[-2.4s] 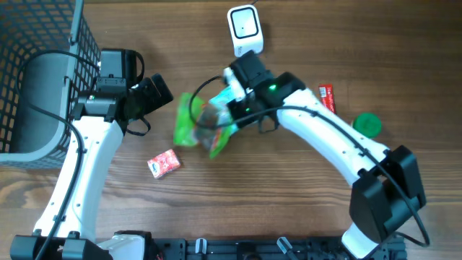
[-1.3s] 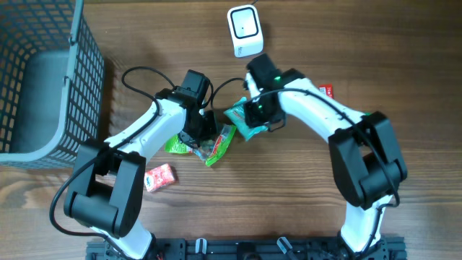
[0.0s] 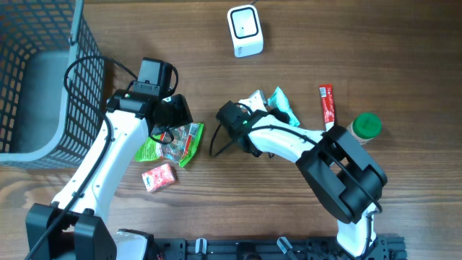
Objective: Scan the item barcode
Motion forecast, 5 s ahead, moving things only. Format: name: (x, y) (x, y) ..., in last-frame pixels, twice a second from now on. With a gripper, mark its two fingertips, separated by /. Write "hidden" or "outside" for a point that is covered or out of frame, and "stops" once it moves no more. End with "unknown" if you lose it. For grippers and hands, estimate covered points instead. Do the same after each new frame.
teal packet: (279, 111) hidden (271, 119) (271, 119) (268, 116) (265, 113) (261, 110) (274, 123) (283, 134) (268, 134) (270, 135)
robot's left gripper: (171, 121)/(189, 115) (171, 121)/(190, 114) (172, 122)/(188, 116) (169, 125)/(191, 116) (169, 123)/(191, 115) (168, 117)/(194, 107) (227, 102)/(243, 106) (219, 100)/(240, 102) (208, 108)/(233, 108) (198, 116)/(225, 114) (253, 142)/(257, 142)
robot's right gripper: (281, 121)/(287, 117) (258, 110)/(263, 108) (271, 123)/(271, 123) (271, 107)/(285, 106) (278, 124)/(293, 125) (281, 114)/(281, 114) (278, 113)/(278, 113) (296, 122)/(301, 123) (305, 126)/(305, 126) (274, 139)/(285, 142) (273, 127)/(291, 128)

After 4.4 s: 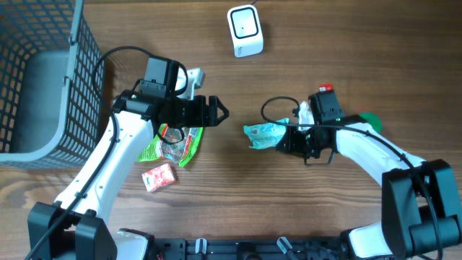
teal packet: (267, 134) (270, 135) (269, 134) (271, 136) (272, 137) (272, 138) (262, 127) (268, 97) (306, 8) (260, 14) (267, 39)
robot's left gripper: (200, 116)/(227, 114) (248, 134)/(252, 134) (251, 145)/(263, 145) (251, 124)/(263, 125) (256, 137)/(262, 140) (258, 138)/(261, 140) (231, 91)/(259, 100) (114, 73)/(150, 59) stops
robot's right gripper: (277, 147)/(283, 148) (271, 128)/(288, 129) (273, 134)/(291, 135) (274, 131)/(293, 132) (278, 137)/(299, 138) (275, 138)/(287, 140) (273, 123)/(274, 123) (273, 111)/(274, 110) outside (249, 9)/(250, 7) (255, 17)/(256, 15)

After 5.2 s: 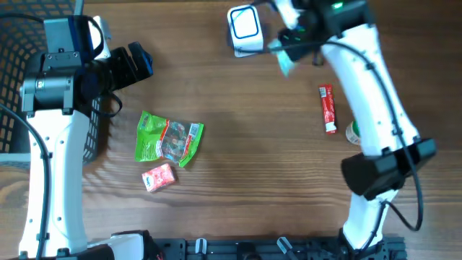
teal packet: (284, 55) (295, 108) (311, 122) (325, 116) hidden (327, 114) (327, 114) (327, 114) hidden hidden hidden
green snack bag: (170, 139) (170, 139) (170, 139) (170, 139) (170, 139) (192, 130) (217, 130) (234, 136) (244, 140) (242, 138) (239, 136)
red stick sachet: (328, 108) (328, 108) (328, 108) hidden hidden hidden (335, 98) hidden (335, 98) stops
robot's left gripper: (113, 74)/(150, 59) (113, 74)/(150, 59) (113, 74)/(150, 59) (113, 74)/(150, 59) (135, 94)/(138, 92) (180, 128)/(180, 128) (214, 112)/(214, 112) (235, 120)/(235, 120) (214, 145)/(214, 145) stops
robot's right gripper: (296, 44)/(298, 42) (297, 109)/(318, 97) (273, 120)/(279, 121) (282, 114)/(291, 114) (226, 112)/(244, 108) (232, 113)/(253, 109) (264, 102)/(285, 100) (265, 103)/(289, 100) (251, 137)/(271, 134) (240, 146)/(250, 146) (222, 150)/(224, 149)

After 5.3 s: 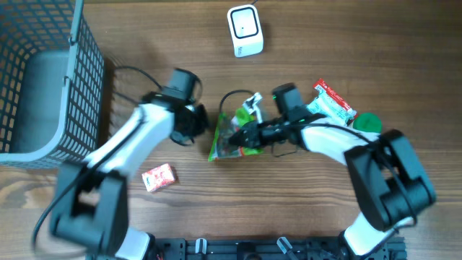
green snack bag: (237, 135) (265, 120) (285, 106) (263, 56) (245, 20) (282, 79) (318, 137) stops
small pink packet: (159, 177) (159, 177) (159, 177) (159, 177) (159, 177) (159, 177) (159, 177) (159, 177) (175, 164) (189, 153) (198, 149)
robot's left gripper: (204, 131)/(204, 131) (135, 99)/(148, 92) (118, 102)/(151, 87) (118, 103)/(151, 87) (118, 103)/(151, 87) (118, 103)/(151, 87) (117, 103)/(151, 87) (124, 103)/(154, 89) (142, 183)/(149, 177) (200, 131)/(203, 129) (173, 157)/(173, 157)
robot's right gripper: (230, 141)/(232, 141) (268, 132)/(266, 131) (272, 129)/(274, 128) (282, 27)/(286, 25) (248, 20)/(249, 17) (287, 48)/(291, 45) (309, 145)/(330, 138) (269, 99)/(288, 95) (262, 101)/(281, 96) stops

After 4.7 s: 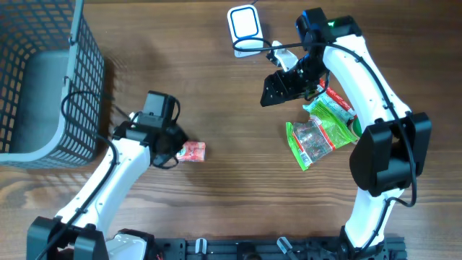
small pink packet: (191, 152) (203, 147) (204, 148) (204, 149) (203, 149) (201, 150) (242, 117) (261, 92) (272, 70) (270, 34) hidden
robot's left gripper: (176, 146)/(176, 146) (197, 131)/(197, 131) (181, 154)/(181, 154) (178, 150)/(178, 150) (157, 145)/(159, 144) (160, 138)/(167, 135) (148, 133)/(178, 123) (150, 140)/(181, 132) stops
robot's right gripper: (263, 103)/(282, 98) (263, 103)/(282, 98) (200, 145)/(210, 139) (206, 143)/(213, 139) (203, 146)/(213, 141) (206, 146)/(207, 145) (245, 116)/(245, 116) (267, 94)/(267, 94) (265, 77)/(265, 77) (302, 13)/(303, 13) (260, 25)/(261, 25)

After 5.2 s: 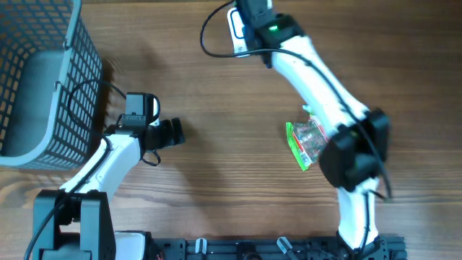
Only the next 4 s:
small pink packet: hidden (319, 123) (322, 139) stops
robot's left gripper: (151, 140)/(181, 132) (151, 140)/(181, 132) (151, 140)/(181, 132) (151, 140)/(181, 132) (151, 140)/(182, 132) (151, 140)/(182, 132) (119, 106)/(159, 103) (98, 155)/(142, 157) (117, 128)/(154, 130)
robot's right gripper: (269, 29)/(269, 29) (324, 118)/(325, 118) (313, 92)/(354, 89) (353, 47)/(408, 44) (337, 129)/(383, 121) (319, 137)/(357, 130) stops

